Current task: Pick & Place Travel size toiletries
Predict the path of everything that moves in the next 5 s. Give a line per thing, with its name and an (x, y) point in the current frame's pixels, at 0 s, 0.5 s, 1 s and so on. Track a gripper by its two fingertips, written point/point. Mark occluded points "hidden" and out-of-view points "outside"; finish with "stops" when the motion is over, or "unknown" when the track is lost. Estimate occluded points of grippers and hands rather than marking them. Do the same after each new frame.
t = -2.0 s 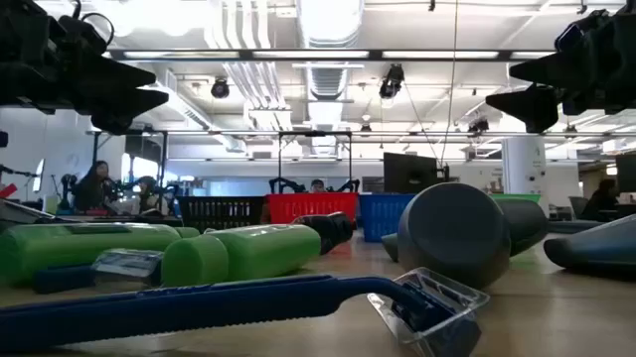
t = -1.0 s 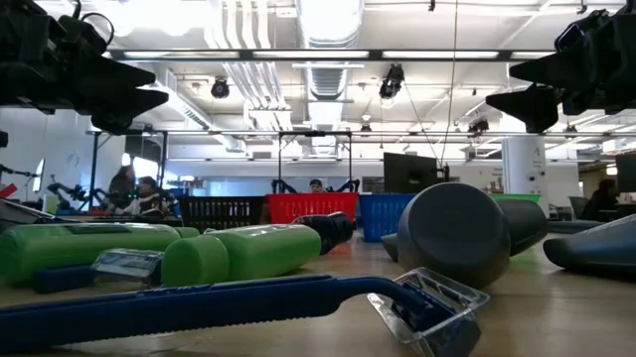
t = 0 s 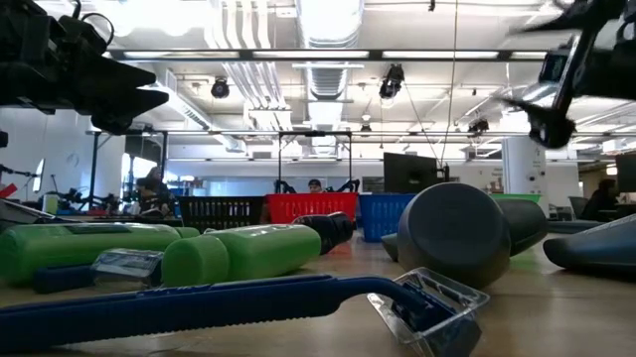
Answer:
robot's right gripper: (507, 31)/(489, 92) outside/(501, 49) outside/(537, 0) outside/(521, 6) (507, 75)/(536, 143) (553, 115)/(614, 163) (604, 148)/outside outside outside outside outside

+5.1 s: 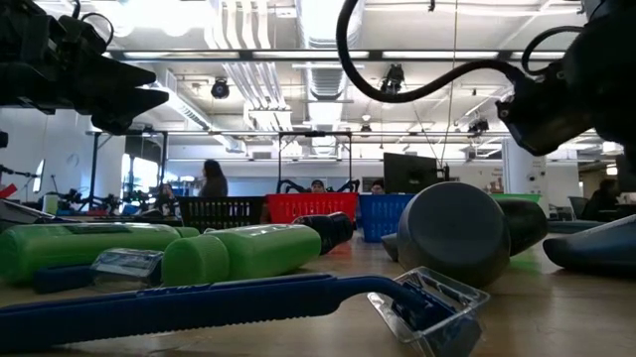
gray toiletry bottle: (611, 244) (611, 244) (611, 244) (611, 244) (609, 244) (609, 244) (609, 244) (609, 244) (609, 244) (608, 238) (604, 215)

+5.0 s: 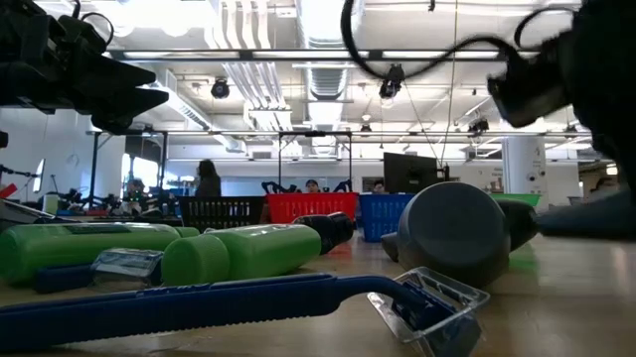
gray toiletry bottle: (604, 215) (552, 203) (501, 191) hidden hidden hidden hidden hidden hidden hidden hidden
gray toiletry bottle: (467, 231) (468, 231) (469, 231) (469, 231) (469, 231) (469, 231) (468, 231) (467, 231) (479, 182) (500, 114) (503, 138)
robot's right gripper: outside (493, 120)/(526, 131) (448, 179)/(475, 188) (440, 207)/(474, 217) (424, 158)/(460, 179) (503, 151)/(490, 176) (497, 225)/(449, 217) (516, 272)/(457, 256) (486, 220)/(469, 218) (496, 109)/(521, 119) (494, 141)/(515, 154)

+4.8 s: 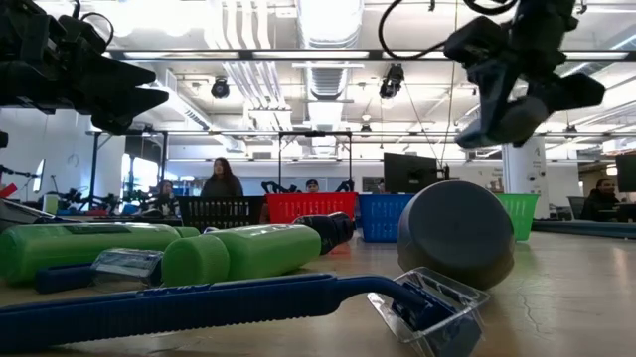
gray toiletry bottle: (503, 123) (504, 160) (506, 198) (513, 222) (527, 227) (533, 229) (533, 229) (521, 230) (511, 233) (513, 212) (502, 169)
robot's right gripper: (488, 135)/(514, 147) (559, 187)/(554, 197) (586, 260)/(545, 254) (578, 229)/(513, 221) (536, 157)/(563, 158) (485, 178)/(580, 173) (475, 215)/(570, 209) (491, 258)/(579, 260) (491, 263)/(554, 263) (489, 251)/(532, 248) (470, 145)/(503, 150)

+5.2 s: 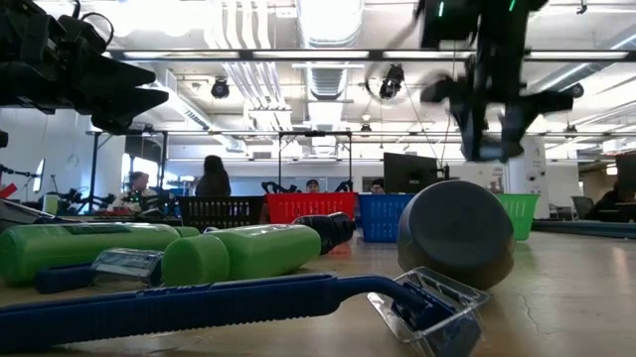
gray toiletry bottle: (493, 150) (491, 186) hidden hidden hidden hidden hidden hidden hidden hidden hidden
gray bottle with round cap: (455, 235) (455, 235) (455, 235) (455, 235) (455, 235) (442, 238) (435, 227) (437, 205) (464, 170) (488, 149) (482, 183)
blue razor with clear cap: (238, 309) (238, 309) (238, 309) (238, 309) (238, 309) (209, 312) (189, 314) stops
robot's right gripper: (474, 163)/(502, 164) (471, 201)/(498, 202) (448, 177)/(488, 178) (424, 138)/(485, 166) (383, 193)/(480, 221) (339, 259)/(495, 269) (357, 293)/(484, 294) (389, 268)/(471, 265) (421, 119)/(462, 117) (473, 169)/(506, 169) (461, 196)/(491, 198)

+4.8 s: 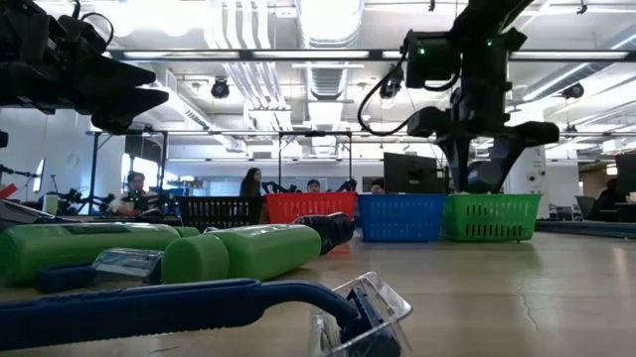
gray bottle with round cap: (484, 178) (479, 190) stops
robot's left gripper: (165, 102)/(153, 87) (165, 102)/(153, 87) (165, 102)/(153, 87) (165, 102)/(153, 87) (167, 100)/(158, 79) (164, 114)/(164, 82) (125, 143)/(132, 126) (84, 160)/(80, 145) outside outside outside
robot's right gripper: (460, 191)/(490, 194) (452, 193)/(493, 196) (416, 155)/(470, 168) (326, 160)/(394, 177) (306, 141)/(374, 159) (336, 162)/(396, 172) (350, 153)/(394, 157) (425, 99)/(466, 101) (489, 92)/(533, 105) (479, 99)/(522, 115) (463, 100)/(505, 122)

